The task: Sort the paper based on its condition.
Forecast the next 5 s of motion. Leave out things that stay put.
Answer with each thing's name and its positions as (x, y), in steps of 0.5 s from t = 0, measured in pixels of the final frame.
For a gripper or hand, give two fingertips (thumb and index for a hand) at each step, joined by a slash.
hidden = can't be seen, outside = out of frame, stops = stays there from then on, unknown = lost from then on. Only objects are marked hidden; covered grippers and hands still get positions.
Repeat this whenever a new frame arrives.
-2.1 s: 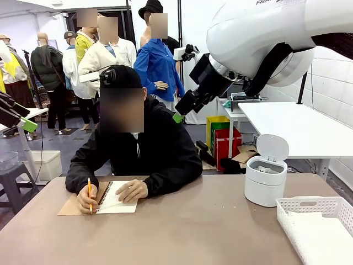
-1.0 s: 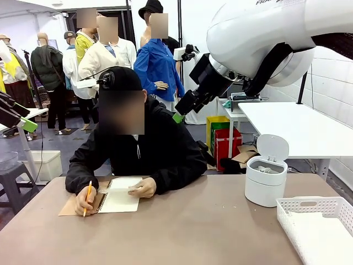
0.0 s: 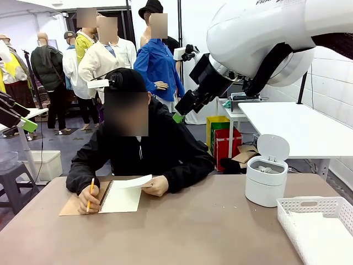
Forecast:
white notebook sheet: (130, 182) (121, 179) (134, 175) (175, 163) (175, 164) (175, 163) (174, 164) (175, 164) stops
orange pencil: (90, 196) (100, 185) (94, 181) (92, 182) (95, 182) (111, 181) (115, 184) (117, 185) (118, 185) (116, 184) (114, 187)
hand on the left: (94, 194)/(99, 203) (104, 181)/(111, 188) (99, 177)/(102, 182) (94, 178)/(100, 185) (97, 179)/(104, 189) (114, 182)/(118, 188) (118, 185)/(120, 190) (120, 186)/(122, 191) (121, 186)/(123, 191) (119, 186)/(122, 191) (117, 189)/(119, 194)
hand on the right: (145, 182)/(141, 188) (138, 175)/(133, 183) (150, 173)/(146, 179) (174, 167)/(168, 172) stops
robot's right gripper: (194, 112)/(176, 120) (194, 112)/(176, 120) (194, 112)/(176, 120) (194, 112)/(176, 120) (194, 112)/(176, 120) (194, 112)/(176, 120) (200, 123)/(180, 124) (210, 142)/(188, 133) (209, 145)/(186, 134) (204, 155)/(184, 137) (202, 166)/(185, 146)

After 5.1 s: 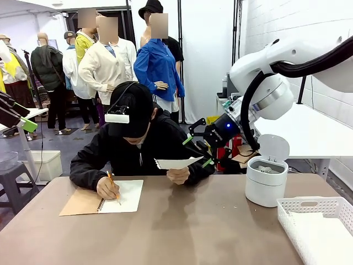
white notebook sheet: (177, 163) (178, 163) (177, 163) (176, 161) (178, 159) (193, 153) (235, 159) (280, 170) (301, 185) (312, 195) (317, 203)
orange pencil: (114, 188) (115, 184) (117, 184) (119, 183) (115, 184) (114, 183) (114, 184) (115, 184) (109, 184) (106, 184) (112, 184)
hand on the left: (117, 189)/(119, 195) (119, 185)/(121, 191) (120, 185)/(123, 190) (122, 184)/(125, 190) (119, 185)/(121, 190) (118, 185)/(120, 191) (118, 185)/(120, 191) (119, 185)/(121, 191) (112, 186)/(114, 192) (110, 186)/(112, 191) (115, 186)/(116, 192)
hand on the right: (175, 167)/(169, 171) (175, 167)/(169, 171) (175, 167)/(169, 171) (175, 166)/(169, 171) (167, 172)/(162, 176) (137, 192)/(135, 200) stops
robot's right gripper: (201, 167)/(183, 146) (194, 174)/(179, 153) (187, 170)/(180, 159) (183, 165)/(183, 165) (181, 161)/(181, 161) (189, 148)/(189, 147) (229, 141)/(229, 141) (275, 164)/(275, 164) (305, 185)/(304, 185) (303, 184)/(303, 184) (312, 198)/(312, 198)

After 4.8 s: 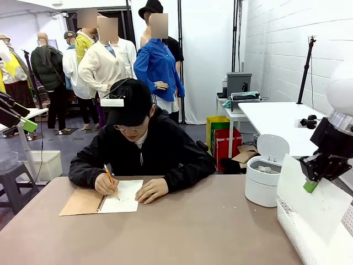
white notebook sheet: (314, 199) (322, 209) (327, 215) (320, 224) (324, 230) (325, 238) (325, 241) stops
orange pencil: (112, 182) (111, 186) (111, 183) (112, 182) (110, 183) (110, 183) (108, 182) (103, 184) (97, 188) (91, 191) (88, 194)
hand on the left: (116, 185)/(117, 190) (114, 188)/(115, 193) (115, 185)/(116, 190) (116, 184)/(118, 190) (114, 186)/(115, 191) (114, 185)/(114, 191) (112, 184)/(113, 190) (107, 185)/(108, 191) (101, 189)/(102, 195) (94, 193)/(95, 200) (90, 196)/(92, 202)
hand on the right: (137, 192)/(135, 200) (137, 192)/(135, 200) (137, 192)/(135, 200) (137, 192)/(135, 200) (137, 192)/(135, 200) (137, 192)/(135, 200) (137, 192)/(135, 200) (134, 194)/(133, 201) (127, 197)/(127, 205) (119, 201)/(121, 208) (115, 201)/(117, 210)
robot's right gripper: (308, 190)/(308, 190) (317, 201)/(317, 201) (322, 207)/(322, 207) (316, 215)/(315, 215) (327, 220)/(314, 217) outside/(325, 210) outside/(336, 201) outside/(328, 194) outside/(325, 194) (297, 165)/(278, 174) (247, 134)/(232, 143)

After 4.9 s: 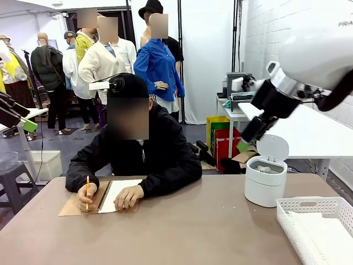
white notebook sheet: (122, 195) (122, 195) (122, 195) (122, 195) (122, 195) (122, 193) (122, 192) (121, 191) (121, 191) (141, 180) (125, 181)
orange pencil: (88, 194) (88, 194) (88, 194) (90, 193) (92, 194) (94, 196) (95, 198) (96, 200) (97, 204) (95, 205) (107, 181)
hand on the left: (90, 196)/(92, 202) (90, 196)/(92, 202) (90, 195)/(92, 202) (93, 194)/(95, 201) (95, 195)/(99, 201) (97, 198)/(100, 204) (99, 201)/(101, 208) (99, 206)/(97, 214) (100, 215)/(91, 223) (96, 216)/(86, 225) (114, 181)/(117, 188)
hand on the right: (114, 202)/(117, 210) (117, 200)/(116, 209) (119, 198)/(115, 208) (119, 195)/(114, 203) (122, 191)/(116, 198) (129, 189)/(123, 198) (137, 187)/(130, 197) (136, 184)/(130, 194) (135, 183)/(130, 193) (153, 176)/(148, 185) (143, 176)/(135, 183)
robot's right gripper: (255, 139)/(239, 149) (225, 116)/(207, 122) (211, 108)/(192, 114) (207, 107)/(187, 111) stops

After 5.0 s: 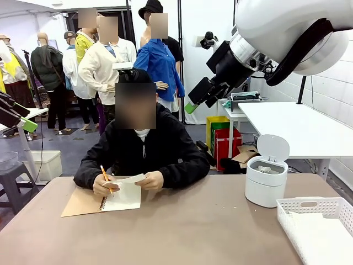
white notebook sheet: (125, 181) (114, 177) (136, 171) (168, 168) (181, 166) stops
orange pencil: (107, 181) (94, 179) (95, 176) (95, 176) (104, 179) (117, 184) stops
hand on the left: (114, 181)/(117, 188) (99, 178)/(101, 183) (101, 173)/(103, 178) (99, 174)/(103, 179) (107, 178)/(110, 184) (120, 183)/(120, 189) stops
hand on the right: (143, 176)/(135, 183) (138, 171)/(132, 183) (154, 171)/(149, 179) (172, 170)/(167, 176) (179, 169)/(174, 174) stops
robot's right gripper: (207, 106)/(187, 111) (207, 106)/(187, 111) (207, 106)/(187, 111) (207, 106)/(187, 111) (207, 106)/(187, 111) (211, 118)/(190, 118) (221, 144)/(196, 137) (220, 163)/(195, 151) (220, 162)/(195, 149) (211, 171)/(191, 153) (200, 178)/(184, 158)

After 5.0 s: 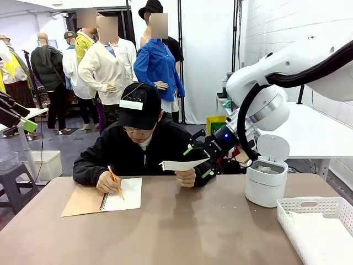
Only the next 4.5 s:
white notebook sheet: (184, 165) (184, 165) (183, 164) (185, 163) (188, 161) (209, 150) (236, 137) (264, 114) (287, 101) (293, 101)
hand on the right: (180, 168)/(175, 172) (180, 168)/(175, 172) (180, 168)/(175, 172) (178, 170)/(173, 174) (178, 171)/(173, 176) (175, 173)/(171, 177) (171, 175)/(168, 179) stops
robot's right gripper: (200, 178)/(184, 158) (191, 178)/(180, 163) (186, 172)/(183, 168) (185, 168)/(185, 168) (184, 165)/(184, 165) (199, 155)/(199, 155) (227, 133)/(227, 132) (253, 110)/(253, 110) (287, 94)/(287, 94) (282, 98)/(281, 98)

